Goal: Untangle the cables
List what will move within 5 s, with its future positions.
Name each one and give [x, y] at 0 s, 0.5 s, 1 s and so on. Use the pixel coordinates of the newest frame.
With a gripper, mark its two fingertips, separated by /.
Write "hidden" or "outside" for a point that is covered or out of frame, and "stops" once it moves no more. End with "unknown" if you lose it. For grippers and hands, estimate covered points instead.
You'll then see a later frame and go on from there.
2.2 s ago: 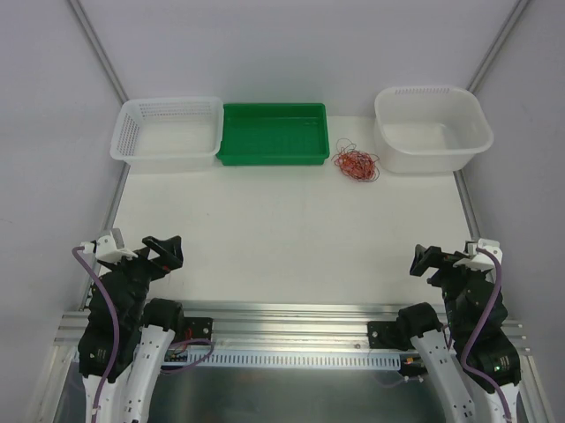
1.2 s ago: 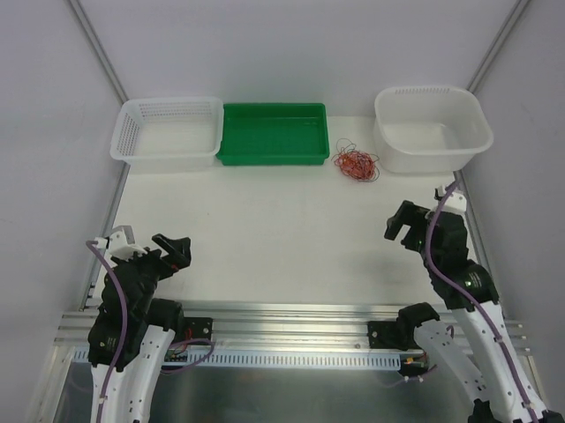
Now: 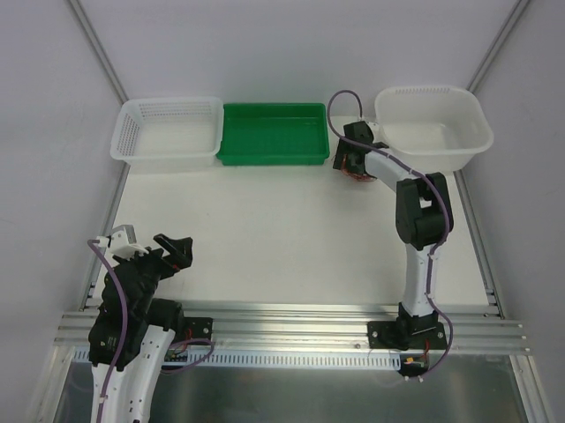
tangled red and black cable bundle: [357, 164] [358, 166] [329, 201] [295, 239] [292, 257] [296, 262] [298, 261] [298, 261] [296, 261] [306, 246] [315, 231]
thin red cable: [356, 164] [357, 166] [327, 200] [292, 238] [290, 257] [293, 262] [295, 261] [295, 261] [293, 261] [295, 245] [293, 226]
thin black cable: [357, 163] [358, 166] [330, 201] [296, 239] [293, 257] [297, 261] [299, 260] [299, 260] [297, 260] [308, 246] [318, 232]
robot's left gripper: [161, 248]/[189, 238] [161, 248]/[189, 238] [164, 248]/[192, 239] [183, 244]/[209, 240] [226, 254]/[247, 252] [251, 265]/[277, 266] [252, 266]/[275, 259] [265, 265]/[277, 261] [274, 265]/[274, 265] [259, 243]/[260, 243] [224, 198]/[225, 198]
robot's right gripper: [343, 167]/[368, 173] [356, 171]/[357, 171] [338, 206]/[338, 206] [305, 254]/[305, 254] [306, 265]/[310, 261] [309, 267]/[328, 253] [318, 262]/[345, 249] [312, 262]/[338, 250] [297, 267]/[321, 257] [317, 256]/[317, 256] [352, 232]/[353, 232]

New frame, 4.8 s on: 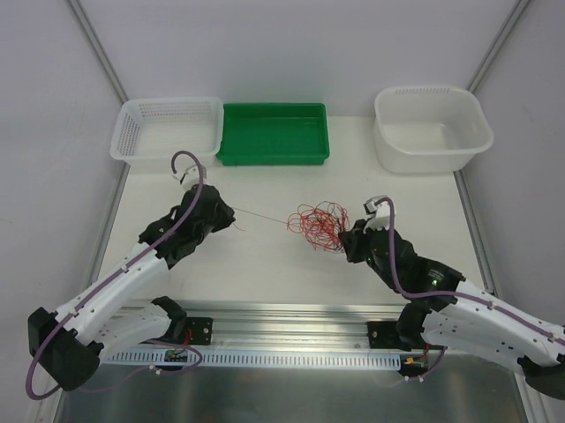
tangled red and black cable bundle: [322, 226] [301, 242] [288, 241] [288, 247] [305, 247] [338, 214] [355, 235] [340, 244] [342, 241] [346, 235] [374, 219]
thin red cable: [299, 223] [281, 231] [272, 230] [264, 232] [266, 230] [276, 209] [277, 222] [276, 226] [276, 225] [276, 224] [282, 213]
thin black cable: [325, 226] [303, 245] [290, 245] [289, 249] [306, 248] [341, 213] [359, 233] [342, 247] [344, 243] [347, 237] [378, 219]
robot's left gripper: [229, 210]/[229, 210] [225, 202]/[225, 202] [224, 208]/[224, 208] [198, 201]/[199, 201] [177, 199]/[178, 199] [166, 200]/[167, 200] [160, 203]/[161, 203] [179, 207]/[179, 206] [180, 207]/[181, 206] [177, 206]/[177, 206] [155, 208]/[155, 208]
robot's right gripper: [342, 233]/[342, 233] [348, 248]/[374, 244] [295, 235]/[320, 227] [269, 235]/[290, 230] [306, 231]/[306, 231] [382, 206]/[382, 206] [418, 230]/[418, 230] [362, 237]/[387, 238] [317, 248]/[340, 240] [328, 244]/[329, 244] [404, 205]/[404, 205]

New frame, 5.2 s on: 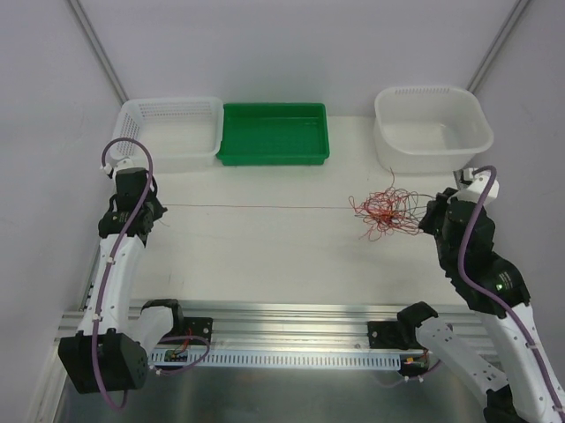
tangled red and black cable bundle: [388, 211] [374, 244] [364, 262] [362, 268] [358, 267] [342, 248] [337, 238] [333, 230] [333, 231] [343, 229] [350, 232]
thin red cable: [284, 208] [280, 236] [281, 248] [283, 246] [284, 243] [280, 238] [282, 235] [282, 246] [285, 246] [290, 246] [293, 248]
thin black cable: [394, 211] [376, 245] [366, 264] [363, 269] [359, 269] [344, 250] [340, 239] [336, 232] [336, 233] [345, 232] [352, 234]
robot's left gripper: [152, 209]/[152, 209] [156, 210]/[157, 210] [202, 231]/[229, 230] [275, 236]/[296, 257] [277, 230]/[304, 241] [265, 235]/[294, 235] [276, 230]/[304, 225] [283, 236]/[301, 258] [305, 231]/[312, 247] [305, 245]/[306, 245] [301, 252]/[301, 252]
robot's right gripper: [432, 202]/[432, 202] [391, 237]/[395, 237] [356, 239]/[385, 238] [354, 244]/[385, 242] [345, 263]/[373, 264] [343, 243]/[343, 243] [339, 233]/[339, 233] [334, 225]/[334, 225] [331, 230]/[331, 230] [341, 223]/[342, 222] [353, 225]/[354, 225]

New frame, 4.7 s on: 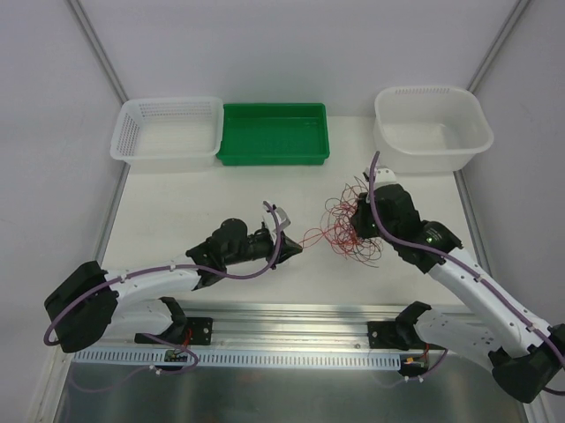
tangled red and black cable bundle: [351, 227] [350, 237] [340, 252] [334, 267] [335, 272] [334, 265] [334, 264] [335, 264] [349, 249] [344, 236] [328, 232]
thin red cable: [294, 246] [292, 249] [289, 254] [286, 262] [287, 266] [288, 270] [290, 270] [290, 270] [289, 262] [265, 233] [253, 221]
thin black cable: [353, 229] [351, 239] [342, 252] [335, 266] [336, 270] [335, 261] [335, 261] [335, 261] [350, 249] [345, 236] [328, 232]
robot's left gripper: [302, 248]/[303, 248] [300, 253]/[300, 253] [299, 255]/[299, 256] [301, 264]/[301, 265] [299, 269]/[299, 269] [294, 288]/[295, 289] [294, 291]/[297, 296] [296, 293]/[296, 293] [288, 278]/[288, 279] [244, 226]/[244, 226] [224, 155]/[225, 155]
robot's right gripper: [353, 219]/[353, 219] [352, 228]/[353, 228] [341, 236]/[361, 235] [315, 241]/[334, 238] [319, 260]/[320, 260] [321, 245]/[321, 245] [322, 245]/[322, 245] [323, 245]/[323, 245] [357, 221]/[357, 221] [386, 218]/[386, 218] [374, 245]/[374, 245]

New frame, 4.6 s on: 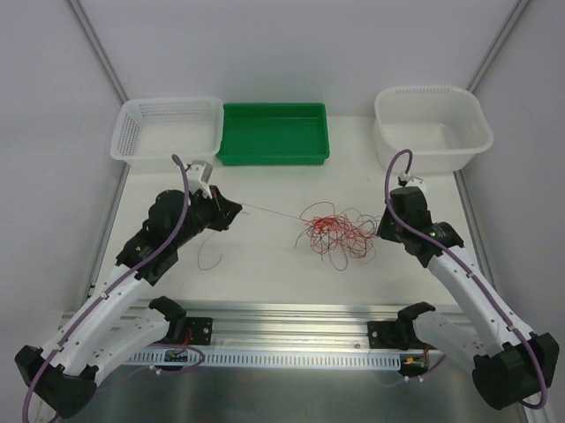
tangled red and black cable bundle: [340, 233] [324, 232] [308, 232] [302, 232] [304, 234] [317, 232] [350, 202] [381, 232] [341, 236] [323, 226] [325, 226]
thin red cable: [256, 223] [252, 220] [249, 218] [246, 214] [244, 209] [238, 206] [220, 201] [200, 210] [199, 199] [201, 164] [189, 88]
thin black cable: [342, 234] [323, 231] [304, 229] [296, 229] [299, 231] [313, 230] [348, 205] [376, 231] [332, 240] [314, 226] [315, 226]
robot's left gripper: [239, 204]/[240, 204] [215, 137]/[215, 137] [244, 178]/[244, 178] [241, 190]/[241, 191] [231, 186]/[232, 186] [207, 181]/[208, 181] [180, 185]/[180, 185] [171, 191]/[171, 191] [185, 188]/[185, 188] [178, 110]/[179, 110] [157, 13]/[158, 13]
robot's right gripper: [382, 227]/[382, 227] [373, 244]/[373, 244] [343, 229]/[362, 228] [291, 219]/[309, 214] [275, 220]/[290, 218] [302, 221]/[302, 221] [381, 192]/[381, 192] [392, 199]/[392, 199] [342, 240]/[358, 241] [342, 233]/[370, 231] [351, 236]/[380, 233]

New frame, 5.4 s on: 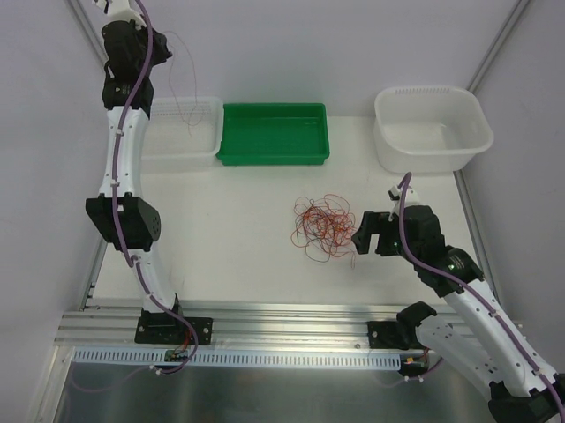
tangled red and black cable bundle: [325, 226] [325, 226] [325, 226] [325, 227] [326, 227] [338, 224] [351, 227] [368, 243] [373, 249] stops
thin red cable: [184, 91] [180, 137] stops
thin black cable: [315, 226] [315, 226] [315, 226] [315, 226] [310, 224] [285, 212] [244, 195] [211, 193] [216, 183] [239, 129] [256, 95]
robot's left gripper: [163, 37]/[163, 37] [163, 113]/[190, 104] [241, 172]/[268, 173] [292, 218]/[316, 225] [298, 227]/[299, 227] [246, 196]/[247, 196] [188, 176]/[188, 176] [175, 188]/[175, 188] [193, 175]/[193, 175] [217, 106]/[217, 106] [239, 84]/[240, 84]
robot's right gripper: [354, 237]/[384, 235] [355, 239]/[386, 238] [368, 219]/[400, 223] [341, 233]/[367, 236] [337, 237]/[343, 238] [373, 220]/[373, 220] [399, 214]/[399, 214] [387, 241]/[390, 242] [353, 242]/[379, 242] [361, 231]/[392, 230] [362, 238]/[393, 236]

